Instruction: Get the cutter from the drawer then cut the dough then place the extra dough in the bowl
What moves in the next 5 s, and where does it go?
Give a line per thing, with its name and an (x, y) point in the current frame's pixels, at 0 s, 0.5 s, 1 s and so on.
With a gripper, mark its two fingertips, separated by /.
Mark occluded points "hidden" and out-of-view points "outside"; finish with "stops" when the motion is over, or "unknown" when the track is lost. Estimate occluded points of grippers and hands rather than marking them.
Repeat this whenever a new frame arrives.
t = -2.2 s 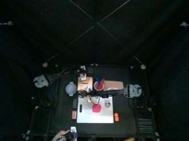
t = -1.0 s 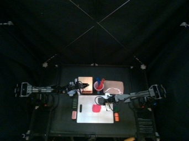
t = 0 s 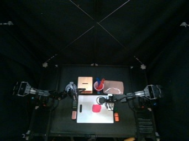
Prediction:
metal cookie cutter: (107, 104) hidden hidden hidden hidden hidden hidden hidden hidden (97, 107) (97, 107)
left gripper: (86, 89)/(86, 90) (85, 89)/(85, 90) (85, 89)/(85, 90) (84, 89)/(84, 90) (82, 89)/(82, 90) (82, 89)/(82, 90) (82, 89)/(82, 90) (87, 93)/(87, 95) (91, 97)/(91, 101) (95, 102)/(94, 106) (95, 105)/(94, 109)
right gripper: (107, 103)/(107, 106) (103, 104)/(103, 107) (99, 105)/(99, 107) (97, 106)/(97, 108) (96, 106)/(97, 108) (96, 106)/(97, 108) (96, 106)/(97, 109) (98, 104)/(98, 108) (99, 102)/(99, 107) (100, 101)/(101, 106) (99, 105)/(100, 111)

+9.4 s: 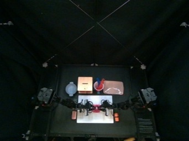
right gripper: (98, 107)/(98, 109) (98, 107)/(98, 109) (98, 107)/(98, 109) (98, 107)/(98, 109) (98, 107)/(98, 109) (98, 107)/(98, 109) (98, 107)/(98, 109) (98, 105)/(98, 111) (97, 105)/(98, 111) (95, 104)/(96, 110) (95, 104)/(96, 110)

